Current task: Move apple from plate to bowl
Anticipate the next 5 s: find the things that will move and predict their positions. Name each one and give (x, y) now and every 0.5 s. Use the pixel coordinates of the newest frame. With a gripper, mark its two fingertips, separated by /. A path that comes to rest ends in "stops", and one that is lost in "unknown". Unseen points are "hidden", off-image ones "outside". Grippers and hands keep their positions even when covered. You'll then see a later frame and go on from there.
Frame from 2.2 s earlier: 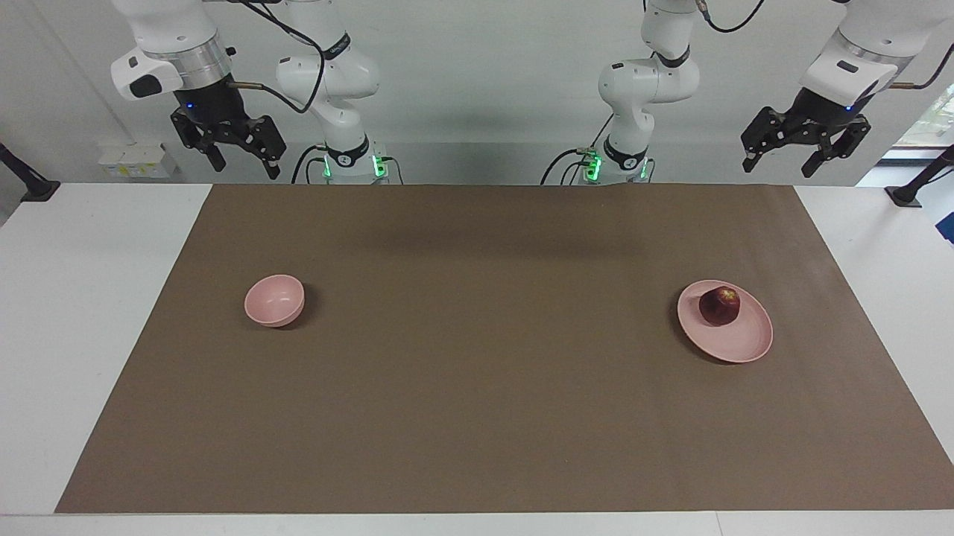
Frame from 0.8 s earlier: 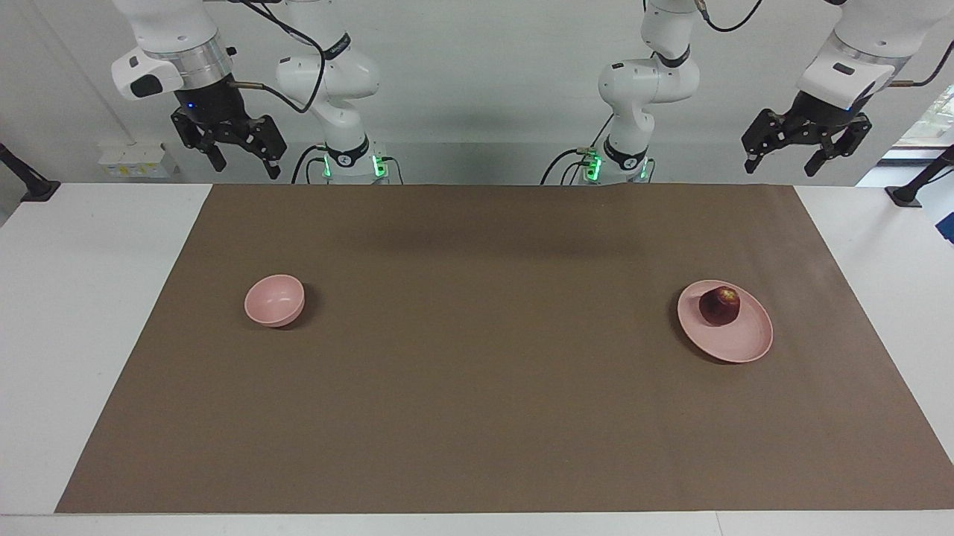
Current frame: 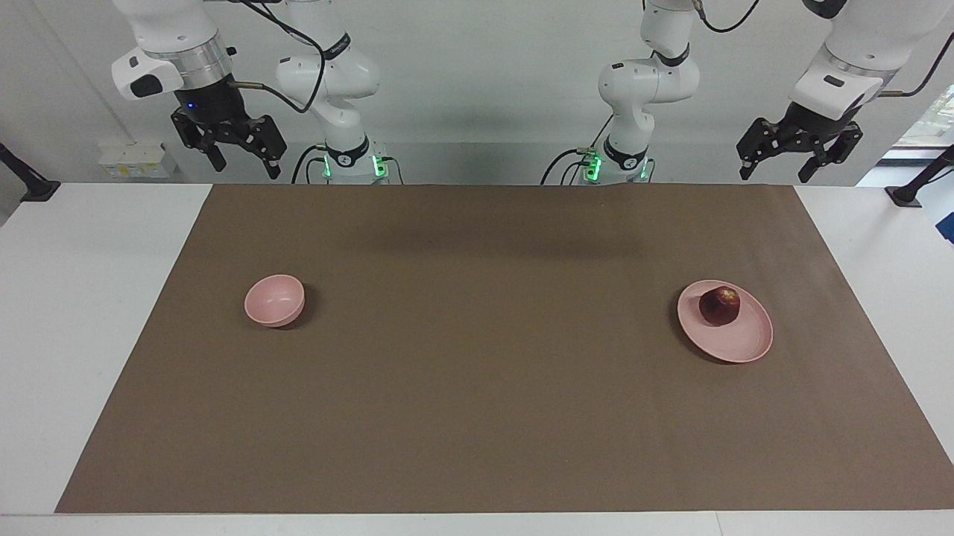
dark red apple: (720, 305) (720, 305) (720, 305) (720, 305) (720, 305) (720, 305) (720, 305) (720, 305) (719, 303) (715, 299) (630, 292)
robot's left gripper: (747, 175)/(802, 177) (747, 186)/(802, 188) (742, 209)/(795, 211) (733, 243)/(782, 245) (722, 274)/(767, 275) (708, 303)/(750, 303) (702, 307)/(742, 307) (704, 306)/(736, 306) (708, 306)/(737, 307) (672, 297)/(702, 301) (585, 284)/(611, 294)
robot's right gripper: (223, 168)/(274, 175) (223, 168)/(274, 175) (223, 168)/(274, 175) (224, 168)/(274, 175) (252, 204)/(301, 207) (316, 279)/(360, 282) (350, 306)/(391, 311) (361, 306)/(400, 313) (364, 307)/(403, 313) (388, 300)/(422, 309) (421, 282)/(440, 305)

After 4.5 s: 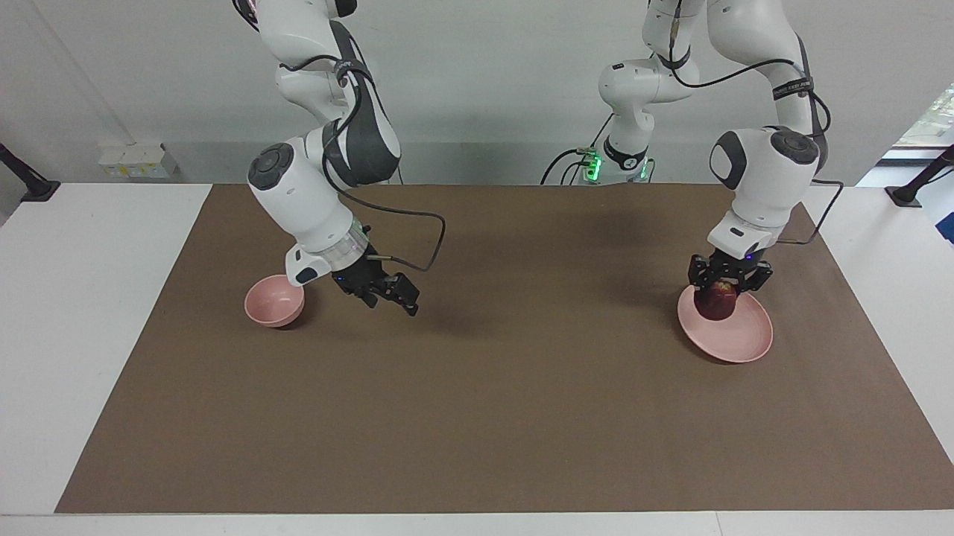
dark red apple: (715, 299) (622, 292) (541, 282) (506, 269) (493, 263) (492, 262) (492, 262) (479, 267) (406, 288) (313, 300) (268, 302)
robot's left gripper: (662, 296)/(692, 301) (578, 283)/(605, 293) (525, 274)/(549, 288) (488, 257)/(512, 273) (474, 250)/(497, 266) (474, 252)/(497, 267) (470, 245)/(502, 267) (477, 250)/(510, 271) (514, 269)/(547, 286) (566, 285)/(607, 298) (614, 291)/(658, 301)
robot's right gripper: (390, 299)/(423, 309) (424, 280)/(442, 304) (454, 259)/(462, 293) (468, 253)/(476, 288) (482, 249)/(491, 284) (484, 252)/(492, 280) (480, 256)/(488, 282) (462, 266)/(470, 290) (384, 295)/(398, 311) (280, 304)/(306, 310) (251, 307)/(280, 312)

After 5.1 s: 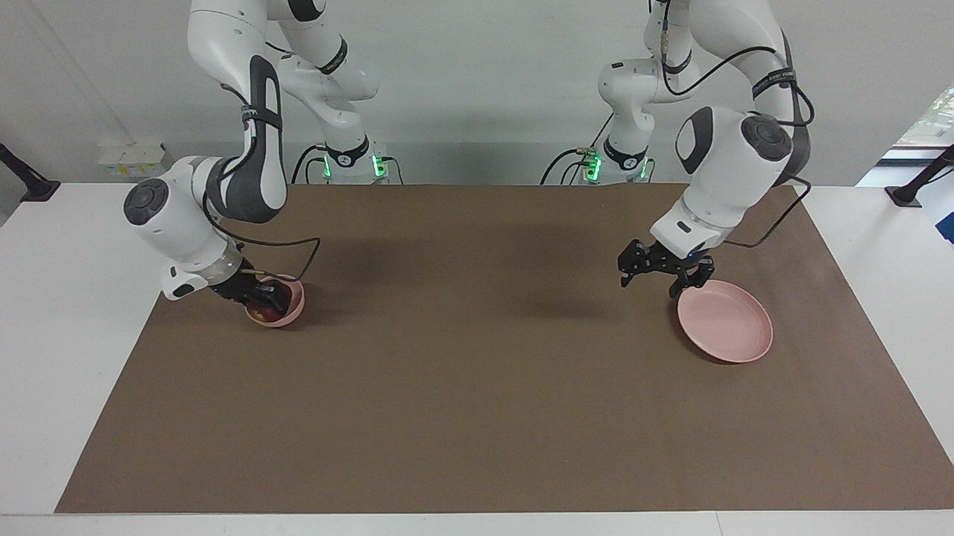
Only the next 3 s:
robot's left gripper: (624, 285)/(669, 295) (660, 252)/(711, 261) (719, 203)/(774, 208) (722, 174)/(776, 178) stops
robot's right gripper: (254, 306)/(282, 311) (258, 306)/(286, 311) (250, 305)/(287, 311) (230, 274)/(275, 280) (225, 208)/(276, 213) (203, 156)/(256, 162) (217, 160)/(270, 166)

